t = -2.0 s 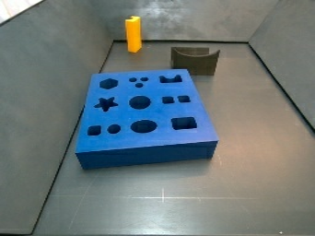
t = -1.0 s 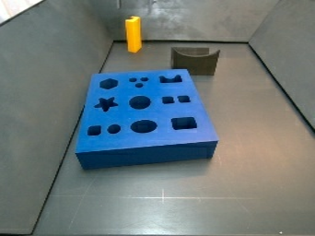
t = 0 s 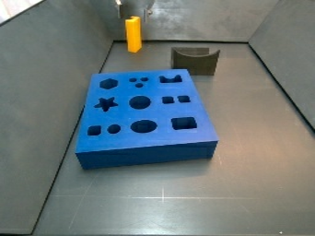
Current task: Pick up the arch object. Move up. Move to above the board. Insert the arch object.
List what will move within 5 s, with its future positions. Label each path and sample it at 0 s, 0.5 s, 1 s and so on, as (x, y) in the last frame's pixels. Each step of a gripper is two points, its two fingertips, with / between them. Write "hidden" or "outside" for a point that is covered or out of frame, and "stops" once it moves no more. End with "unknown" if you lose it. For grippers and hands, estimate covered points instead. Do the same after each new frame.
yellow arch block: (133, 34) (133, 34) (132, 34) (131, 34) (131, 34) (131, 29) (131, 20) (138, 10) (146, 2) hidden hidden
gripper: (146, 23)/(124, 19) (150, 32)/(127, 28) (144, 36)/(122, 31) (139, 36)/(129, 33) (139, 35)/(129, 33) (138, 29)/(128, 27) (138, 21)/(128, 20) (147, 9)/(136, 8) outside outside outside

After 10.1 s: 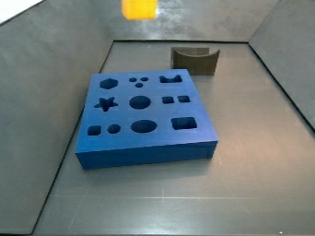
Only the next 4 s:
yellow arch block: (140, 2) (138, 5) (158, 28) (170, 45) (169, 53) (171, 58) (172, 58) (170, 62) (173, 73)
gripper: outside outside (166, 29)/(161, 22) (174, 55)/(170, 47) (170, 65)/(167, 57) (173, 62)/(170, 54) (178, 63)/(175, 55) (170, 63)/(167, 55) (176, 77)/(173, 68)

